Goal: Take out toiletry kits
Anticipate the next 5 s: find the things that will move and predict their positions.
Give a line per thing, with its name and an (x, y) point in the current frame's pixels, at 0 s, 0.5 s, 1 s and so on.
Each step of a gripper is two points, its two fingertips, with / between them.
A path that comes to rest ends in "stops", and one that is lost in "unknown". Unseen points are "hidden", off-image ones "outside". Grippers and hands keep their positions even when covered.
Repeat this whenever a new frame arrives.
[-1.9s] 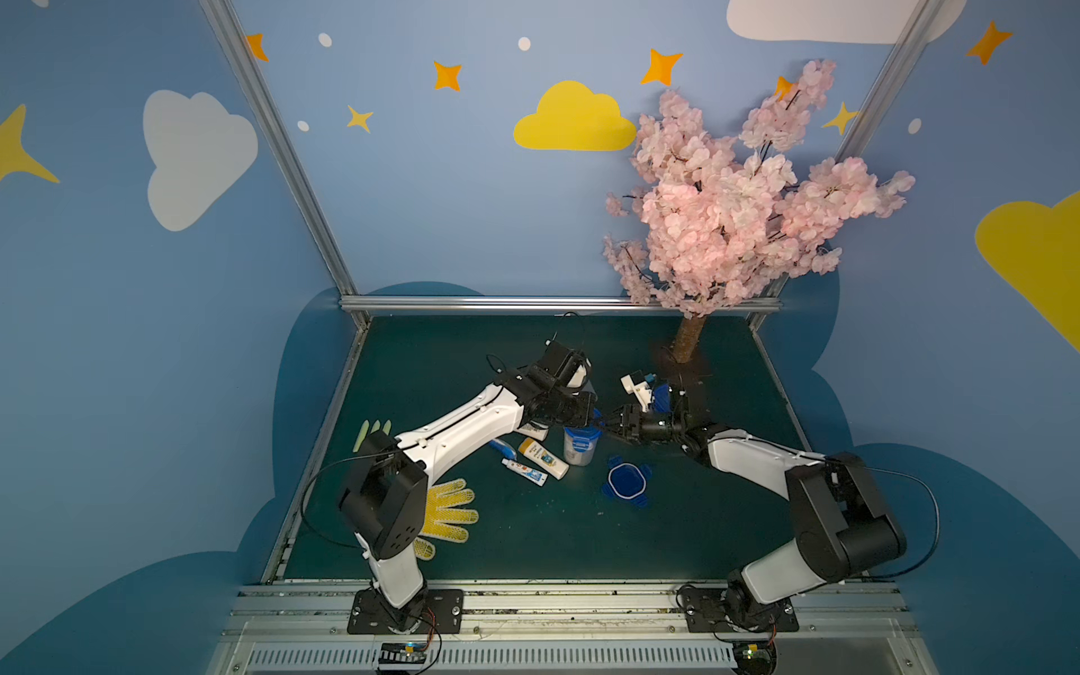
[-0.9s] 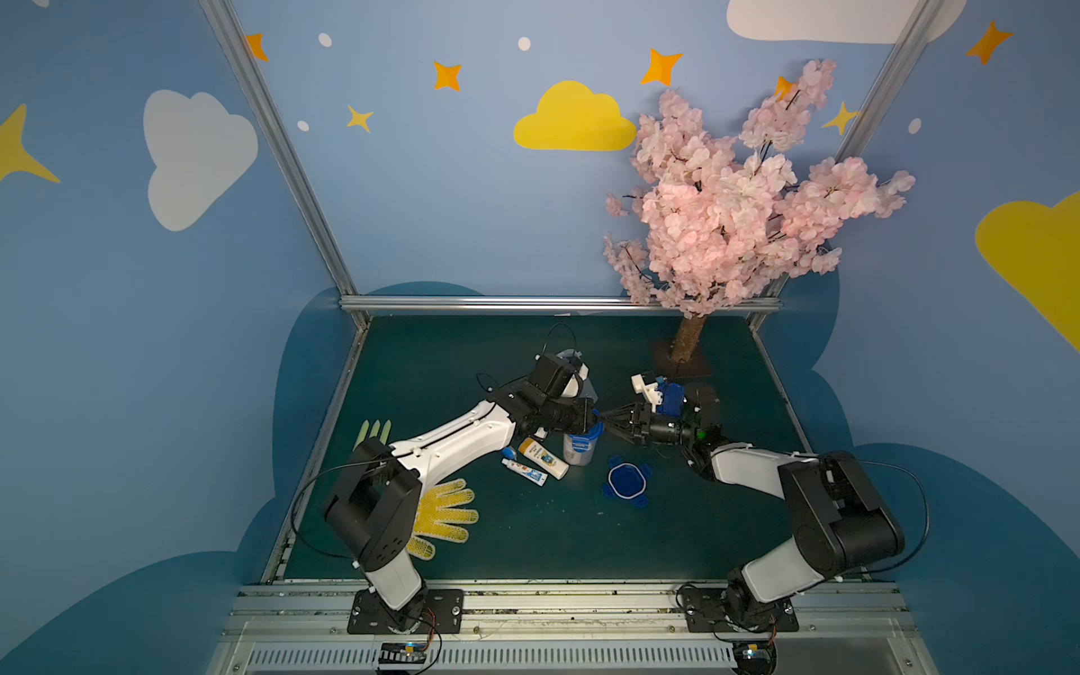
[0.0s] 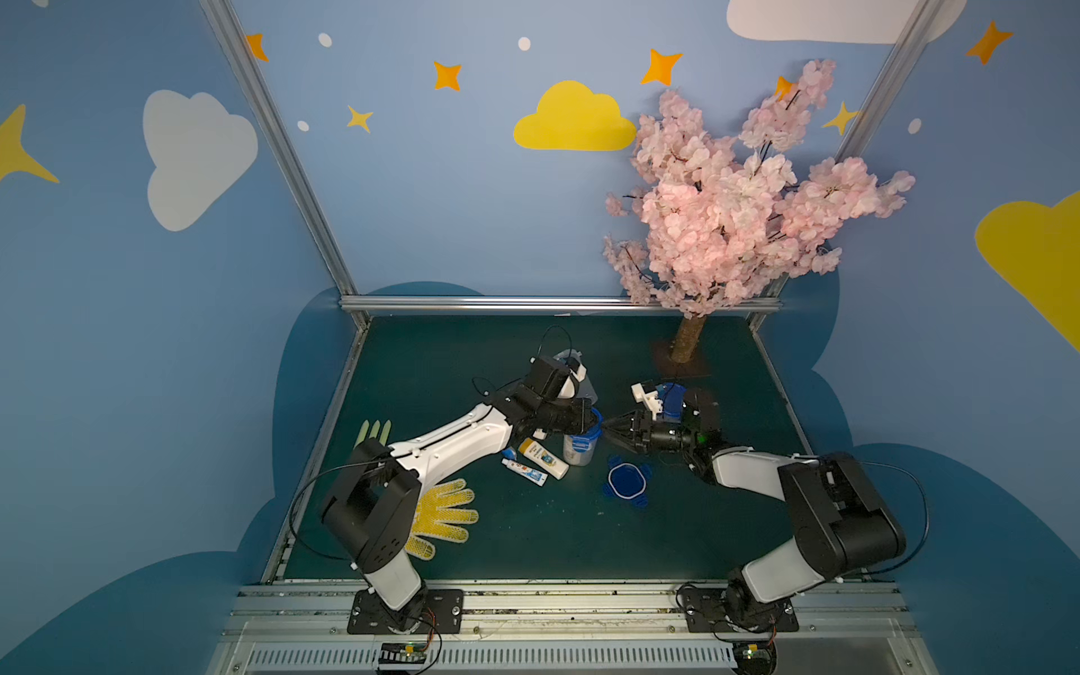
left gripper: (589, 430)/(594, 417) (589, 430)/(594, 417) (589, 430)/(594, 417) (589, 429)/(594, 415) (596, 430)/(599, 417) (594, 434)/(599, 420) (595, 445)/(603, 429) (579, 467)/(589, 447) (565, 459)/(572, 440) (553, 453)/(559, 434) (566, 440)/(573, 421)
right gripper: (602, 430)/(602, 422) (599, 428)/(600, 418) (597, 427)/(599, 417) (603, 427)/(603, 417) (607, 422)/(607, 413) (611, 407)/(611, 398) (622, 410)/(622, 398) (608, 407)/(608, 397) (607, 412)/(607, 402) (605, 423)/(605, 413) (597, 421)/(597, 412)

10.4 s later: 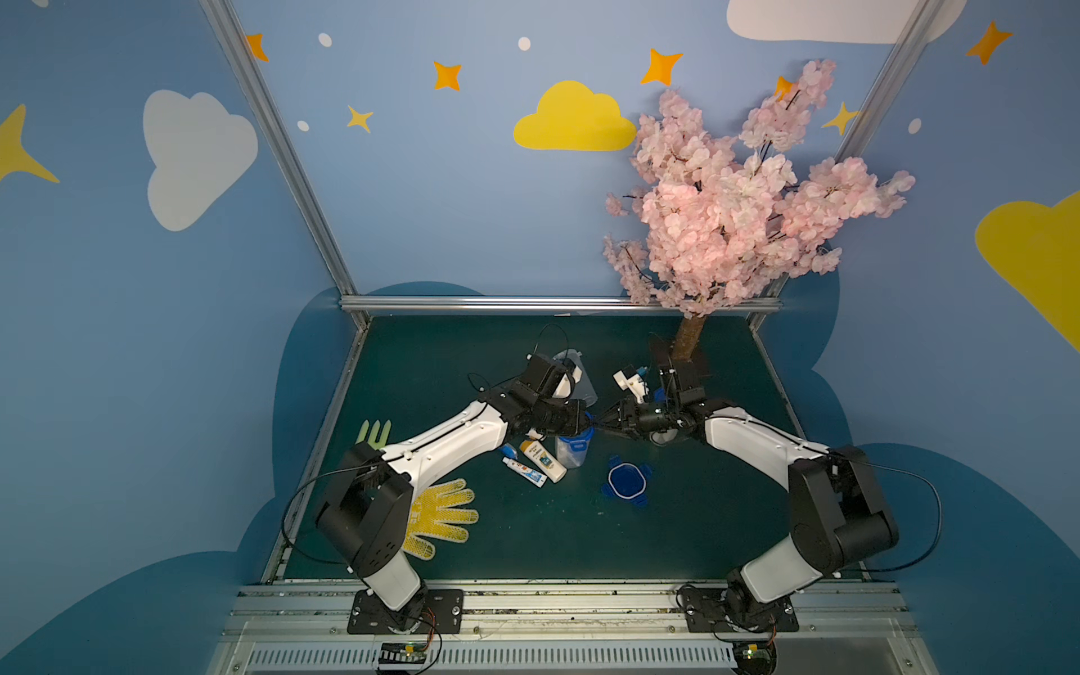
blue clip lid: (577, 427) (575, 428) (575, 424) (574, 414) (609, 428) (672, 465) (696, 491) stops
left gripper: (582, 432)/(587, 417) (581, 433)/(587, 418) (572, 434)/(577, 417) (558, 423)/(562, 402) (531, 411)/(536, 393) (536, 424)/(541, 406) (544, 431)/(549, 413) (547, 426)/(553, 410) (555, 424)/(563, 410) (553, 433)/(563, 421) (548, 437)/(559, 427)
right gripper: (594, 425)/(594, 418) (595, 425)/(595, 418) (593, 415)/(593, 408) (590, 405)/(590, 398) (623, 426)/(623, 418) (673, 466)/(678, 461) (676, 486)/(691, 484) (660, 484)/(671, 476) (668, 478)/(671, 462) (658, 474)/(660, 455) (631, 487)/(631, 465)

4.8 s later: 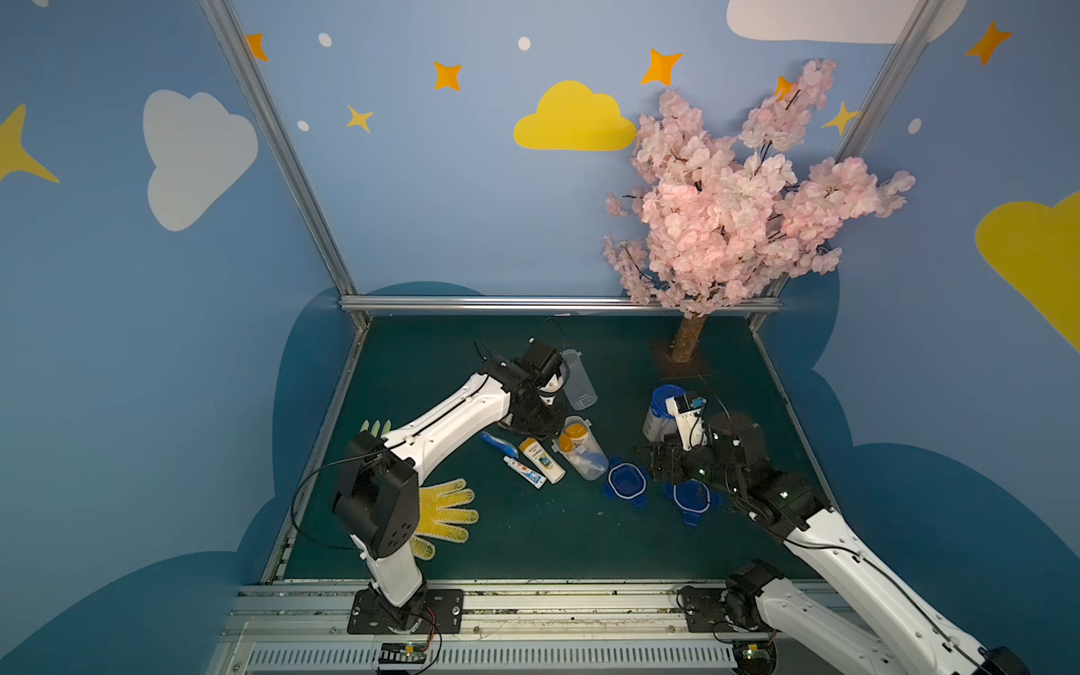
clear plastic container: (582, 449) (584, 441) (585, 448) (585, 444) (596, 469) (591, 483) (585, 483) (588, 485) (591, 486) (604, 446) (618, 407)
white bottle with orange cap: (584, 445) (584, 438) (583, 450) (579, 447) (592, 466) (586, 477) (569, 469) (554, 457) (540, 445) stops
small white toiletry tube: (575, 452) (577, 444) (575, 453) (573, 449) hidden hidden hidden hidden (508, 445) stops
left gripper: (550, 440)/(562, 429) (547, 436)/(556, 428) (549, 445)/(558, 437) (544, 444)/(554, 433) (517, 439)/(526, 421) (499, 439)/(507, 419) (499, 442)/(505, 421) (500, 441)/(507, 421) (501, 440)/(508, 422) (507, 438)/(514, 419) (513, 435)/(520, 417)
right gripper: (648, 471)/(650, 451) (609, 500)/(611, 476) (588, 486)/(602, 463) (586, 480)/(602, 457) (588, 490)/(611, 468) (579, 495)/(604, 475) (574, 494)/(599, 475) (576, 497)/(602, 476) (579, 499)/(604, 478) (591, 456)/(620, 440) (604, 413)/(636, 403)

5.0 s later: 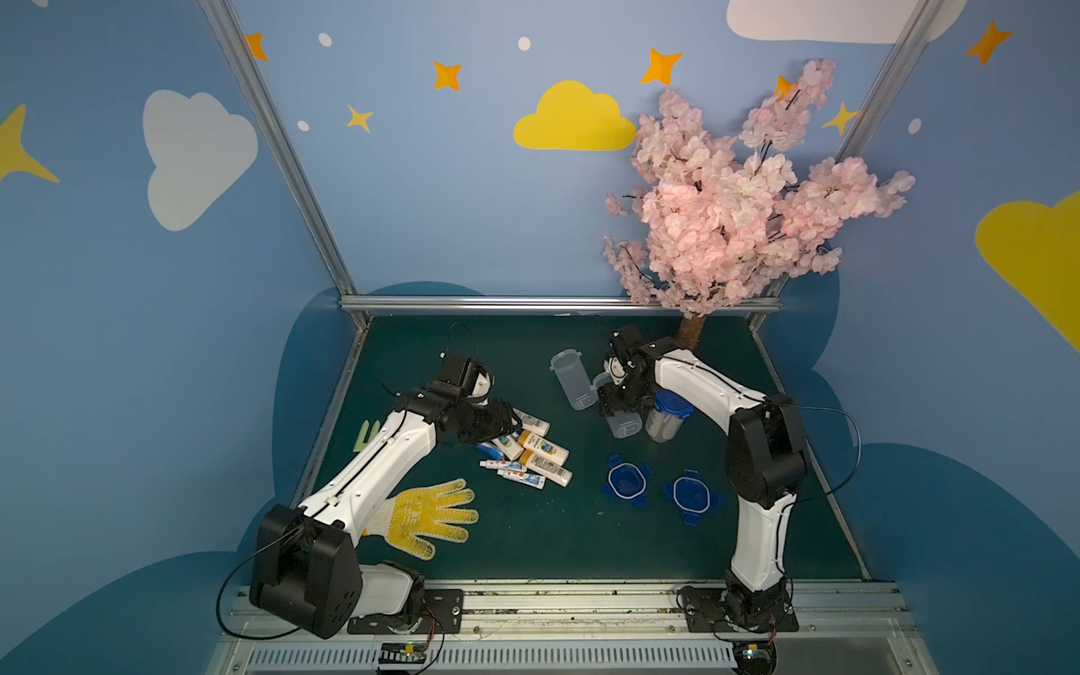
left gripper: (513, 435)/(520, 417) (523, 430)/(528, 413) (528, 425)/(534, 408) (551, 413)/(556, 394) (570, 408)/(575, 388) (579, 411)/(584, 390) (587, 413)/(592, 393) stops
right gripper: (604, 413)/(636, 403) (596, 407)/(629, 402) (616, 392)/(627, 374) (645, 406)/(644, 380) (656, 416)/(656, 391) (655, 413)/(655, 387) (655, 409)/(655, 384) (651, 403)/(653, 377) stops

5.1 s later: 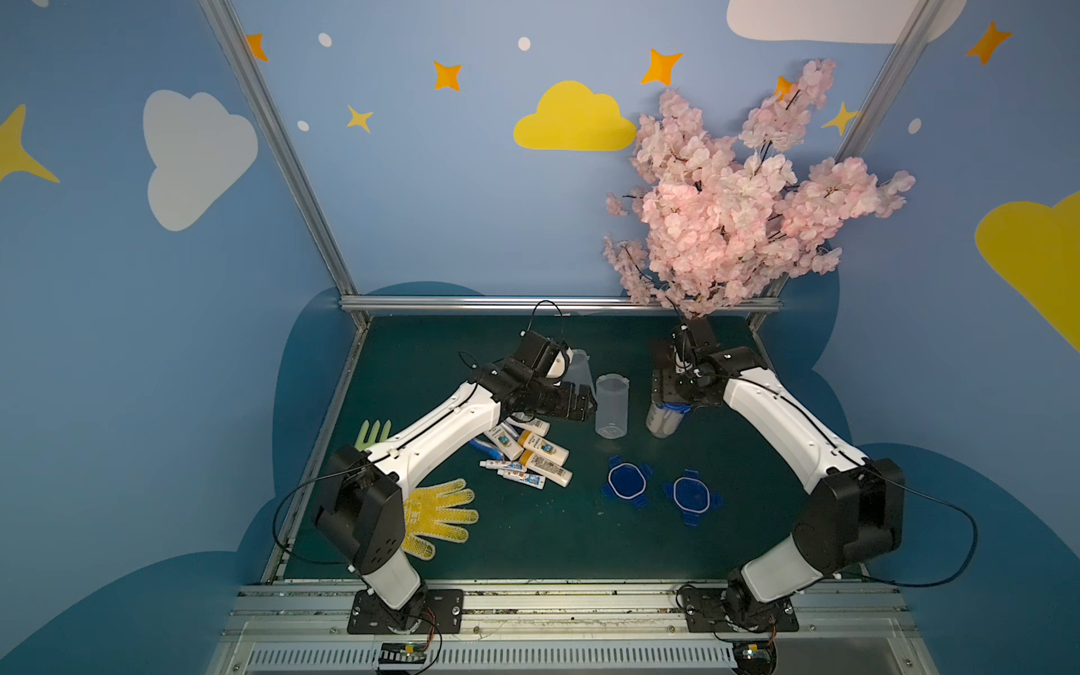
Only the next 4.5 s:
left gripper: (591, 418)/(596, 398) (591, 418)/(596, 398) (591, 417)/(596, 397) (591, 416)/(596, 396) (591, 416)/(596, 396) (593, 416)/(598, 398) (602, 412)/(608, 394) (616, 405)/(623, 386) (667, 405)/(677, 386) (680, 418)/(694, 391)
right gripper: (653, 400)/(655, 375) (651, 400)/(653, 374) (653, 400)/(655, 373) (653, 399)/(655, 373) (654, 400)/(656, 375) (657, 406)/(659, 379) (660, 412)/(662, 385) (663, 417)/(665, 391) (697, 422)/(707, 395) (721, 424)/(732, 397)

